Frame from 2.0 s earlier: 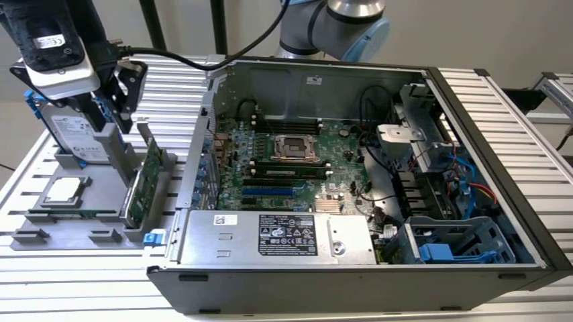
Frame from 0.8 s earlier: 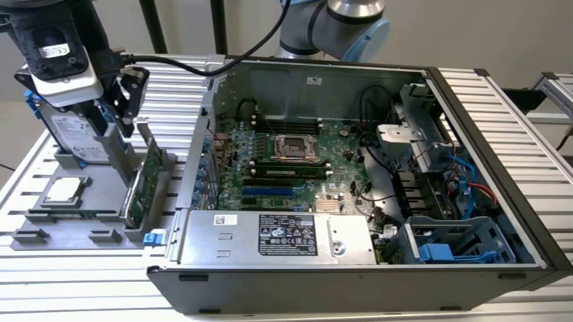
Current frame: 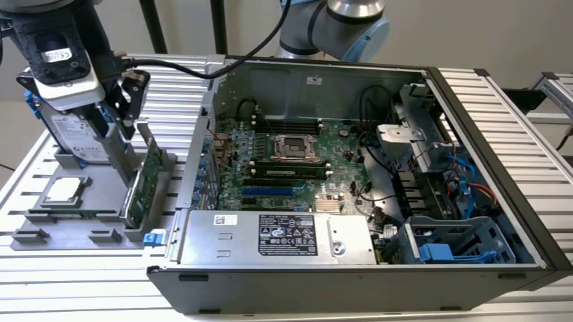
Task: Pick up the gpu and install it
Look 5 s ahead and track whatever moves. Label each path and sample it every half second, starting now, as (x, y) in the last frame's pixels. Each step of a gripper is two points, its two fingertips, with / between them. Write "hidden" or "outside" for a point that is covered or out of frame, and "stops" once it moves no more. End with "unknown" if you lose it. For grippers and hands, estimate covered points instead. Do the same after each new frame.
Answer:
gripper: (149, 129)/(84, 125) (149, 130)/(84, 127) (150, 132)/(85, 128) (150, 133)/(86, 130) (151, 135)/(87, 132) (152, 137)/(89, 134) (153, 140)/(90, 136) (153, 142)/(91, 138) stops

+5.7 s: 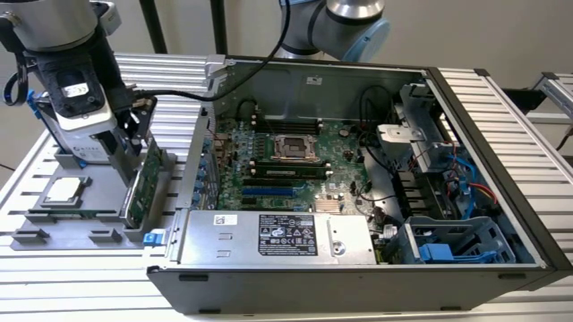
gripper: (155, 147)/(94, 143) (156, 148)/(95, 145) (157, 151)/(97, 148) (158, 154)/(99, 150) (159, 157)/(100, 153) (160, 159)/(102, 155) (160, 161)/(103, 157) (161, 162)/(104, 159) (161, 164)/(105, 160) (162, 166)/(106, 162) (162, 169)/(107, 165)

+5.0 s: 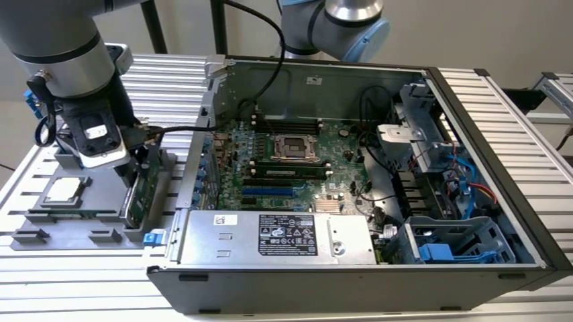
gripper: (162, 169)/(107, 165) (163, 172)/(108, 168) (164, 175)/(110, 171) (164, 177)/(111, 173) (164, 179)/(111, 175) stops

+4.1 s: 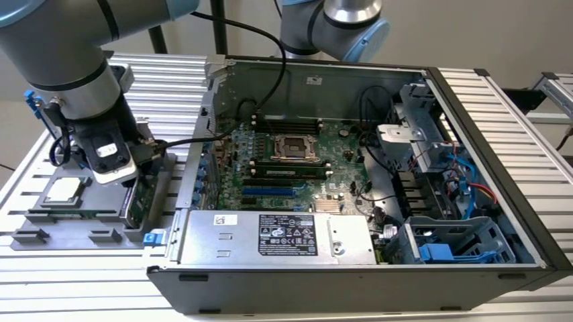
gripper: (165, 179)/(112, 178) (166, 179)/(112, 178) (167, 180)/(113, 179) (167, 182)/(113, 180) (166, 182)/(112, 181) (165, 182)/(111, 181) (165, 182)/(111, 181) (165, 182)/(111, 181) (159, 183)/(118, 182) (141, 186)/(141, 186) (141, 186)/(141, 186)

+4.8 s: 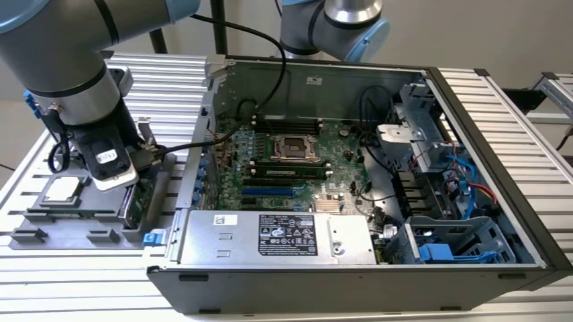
green graphics card: (142, 182) (142, 182) (142, 181) (141, 180) (140, 178) (139, 177) (137, 175) (136, 173) (135, 171) stops
gripper: (141, 186)/(141, 186) (141, 186)/(141, 186) (141, 186)/(141, 186) (140, 184)/(140, 184) (139, 182)/(139, 182) (137, 179)/(137, 179) (136, 177)/(136, 177) (135, 175)/(135, 175) (134, 173)/(134, 173) (133, 170)/(133, 170) (131, 167)/(131, 167)

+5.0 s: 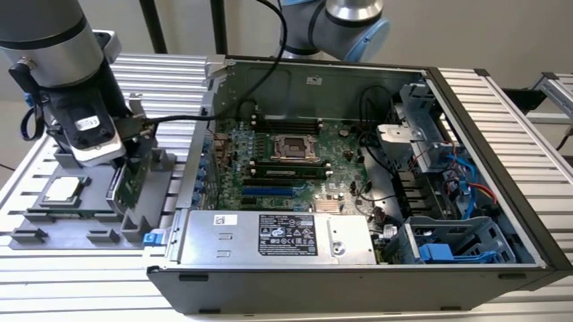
green graphics card: (133, 167) (131, 165) (129, 163) (128, 160) (127, 158) (125, 155) (124, 152) (122, 150) (121, 148) (119, 145) (118, 142)
gripper: (131, 167)/(131, 167) (130, 165)/(130, 165) (128, 162)/(128, 162) (127, 159)/(127, 159) (125, 156)/(125, 156) (124, 153)/(124, 153) (122, 150)/(122, 150) (121, 147)/(121, 147) (119, 143)/(119, 143) (117, 140)/(117, 140) (116, 138)/(116, 138)

